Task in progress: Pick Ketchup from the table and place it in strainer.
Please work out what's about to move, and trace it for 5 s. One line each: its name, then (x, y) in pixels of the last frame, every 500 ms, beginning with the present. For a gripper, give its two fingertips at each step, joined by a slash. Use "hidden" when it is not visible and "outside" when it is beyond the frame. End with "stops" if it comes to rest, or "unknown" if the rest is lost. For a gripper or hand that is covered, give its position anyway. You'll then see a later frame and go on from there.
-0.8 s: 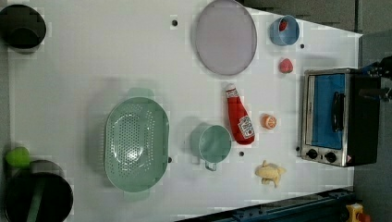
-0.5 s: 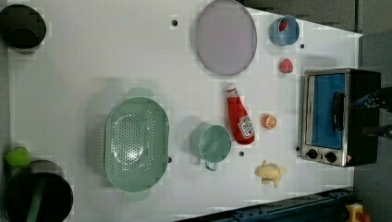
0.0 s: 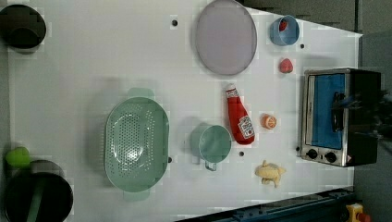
red plush ketchup bottle: (239, 117) (239, 117) (239, 117) (239, 117) (240, 117) (248, 115) (273, 111) (295, 105) (229, 123) (178, 132) (159, 136)
black two-finger robot gripper: (333, 107)/(349, 128) (278, 119)/(279, 123) (258, 122)/(258, 125) (242, 125)/(242, 129) (233, 127)/(234, 130) (240, 126)/(242, 129) (263, 124)/(268, 128) (282, 124)/(295, 128) (216, 143)/(225, 148) (165, 150)/(173, 155) (179, 132)/(190, 140)

